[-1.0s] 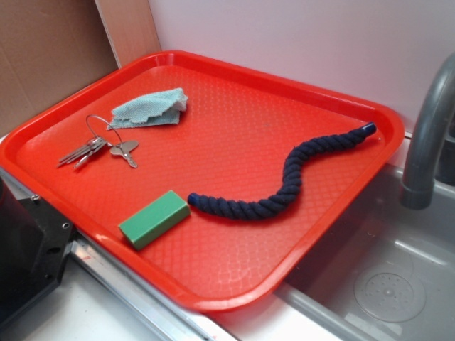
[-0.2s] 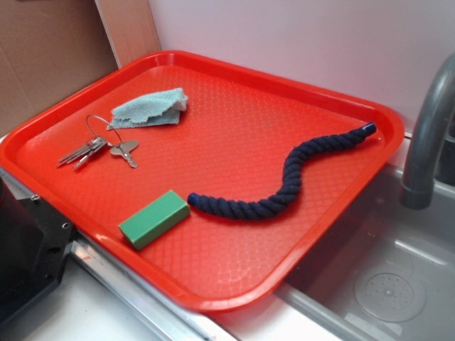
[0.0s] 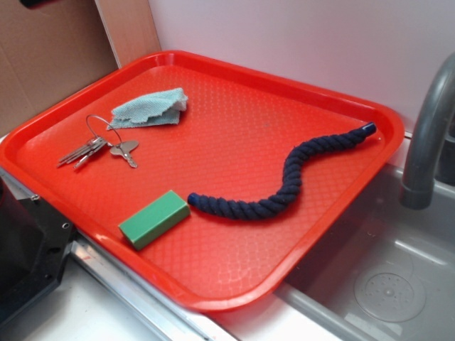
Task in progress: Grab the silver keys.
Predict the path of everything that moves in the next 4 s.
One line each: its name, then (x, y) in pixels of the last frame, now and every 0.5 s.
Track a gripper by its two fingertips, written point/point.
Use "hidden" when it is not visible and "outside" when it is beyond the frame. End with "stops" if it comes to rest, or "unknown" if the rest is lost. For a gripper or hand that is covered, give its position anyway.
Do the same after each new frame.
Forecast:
silver keys on a wire ring: (100, 147) (100, 147) (100, 147) (100, 147) (100, 147) (99, 147) (106, 124) (124, 73) (134, 43)
robot's right gripper: outside (25, 56)/(78, 23) (80, 96)/(112, 61) (103, 139)/(133, 108) (116, 148)/(139, 127) (119, 140)/(129, 132) (123, 128)/(134, 120) (120, 54)/(135, 47) (133, 4)/outside

